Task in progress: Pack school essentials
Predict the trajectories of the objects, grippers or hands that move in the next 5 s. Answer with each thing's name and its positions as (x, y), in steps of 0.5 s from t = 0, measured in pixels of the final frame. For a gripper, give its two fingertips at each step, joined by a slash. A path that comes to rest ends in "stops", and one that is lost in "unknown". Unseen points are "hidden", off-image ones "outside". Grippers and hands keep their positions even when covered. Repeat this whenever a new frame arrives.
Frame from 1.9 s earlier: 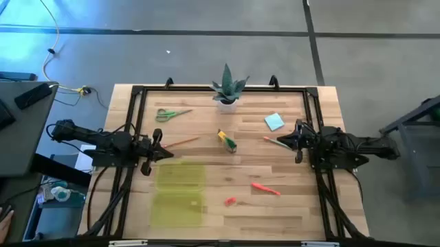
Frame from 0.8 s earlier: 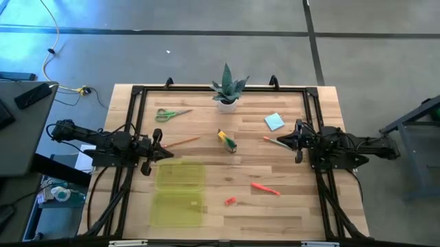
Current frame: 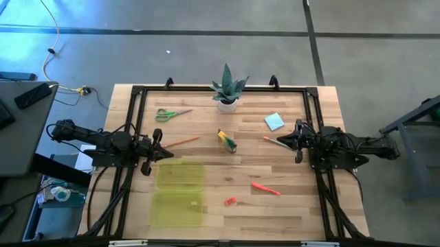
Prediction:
robot's left gripper: (173, 156)/(173, 156) (173, 156)/(173, 156) (173, 156)/(173, 156) (173, 156)/(173, 156) (173, 156)/(173, 156) (173, 156)/(173, 156) (173, 156)/(173, 156) (173, 156)/(173, 156) (174, 155)/(174, 155) (176, 148)/(175, 153) (176, 141)/(176, 149)

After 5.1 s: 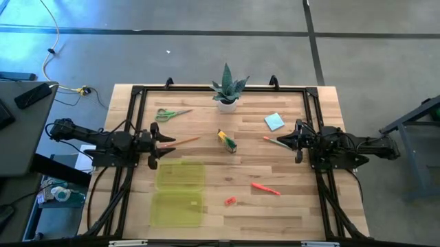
robot's left gripper: (176, 141)/(176, 149) (170, 126)/(172, 134) (168, 125)/(171, 132) (164, 131)/(168, 137) (164, 138)/(166, 145) (162, 141)/(164, 148) (163, 143)/(165, 149) (164, 145)/(165, 150) stops

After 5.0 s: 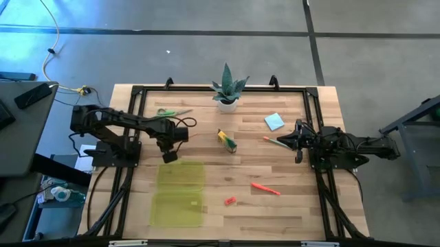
orange pencil: (178, 139) (177, 146) (175, 168) (172, 190) (174, 205) stops
robot's left gripper: (166, 146)/(166, 147) (164, 157)/(164, 158) (164, 174)/(165, 175) (161, 201)/(162, 202) (162, 216)/(162, 217) (160, 218)/(160, 218) (158, 218)/(158, 219) (158, 216)/(159, 221) (164, 213)/(164, 217) (174, 197)/(174, 201) (181, 162)/(181, 167)

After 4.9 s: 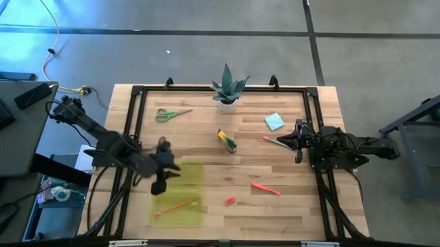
robot's left gripper: (181, 170)/(181, 174) (178, 142)/(178, 146) (187, 144)/(187, 148) stops
robot's right gripper: (276, 139)/(276, 139) (277, 137)/(277, 137) (278, 139)/(278, 139) (274, 141)/(274, 141) (262, 156)/(262, 156) (264, 174)/(264, 174) (262, 190)/(263, 184) (258, 191)/(258, 183) (257, 192)/(258, 185) (258, 189)/(258, 188) (253, 192)/(253, 191)

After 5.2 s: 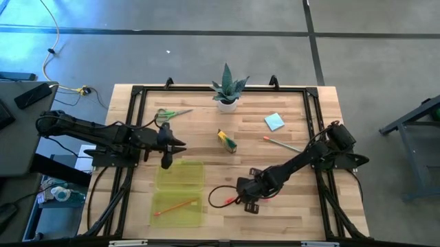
red-orange marker pen: (255, 196) (238, 196) (211, 195) (195, 187) (188, 189) (185, 196) (185, 202) (188, 203) (189, 200) (186, 198) (180, 197)
robot's left gripper: (186, 145)/(186, 149) (182, 151)/(182, 155) (179, 156)/(179, 160) stops
robot's right gripper: (246, 195)/(246, 194) (230, 197)/(230, 196) (205, 193)/(205, 192) (190, 185)/(190, 183) (183, 179)/(183, 177) (179, 187)/(179, 186) (180, 204)/(180, 202) (182, 203)/(181, 202) (185, 202)/(184, 200) (186, 204)/(184, 198) (182, 198)/(180, 191)

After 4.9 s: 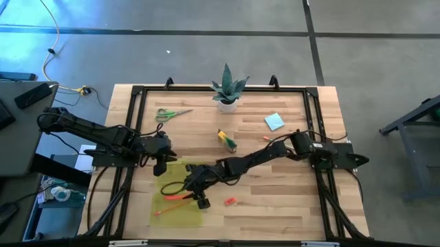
robot's left gripper: (177, 156)/(177, 160) (177, 148)/(178, 152) (177, 140)/(179, 146) (171, 120)/(175, 127) (167, 110)/(172, 115) (163, 110)/(169, 115) (163, 113)/(168, 119) (162, 119)/(166, 125) stops
robot's right gripper: (183, 199)/(181, 192) (182, 200)/(180, 193) (190, 185)/(187, 178) (208, 166)/(207, 159) (220, 146)/(219, 138) (230, 122)/(230, 116) (238, 121)/(239, 114) (239, 126)/(240, 120) stops

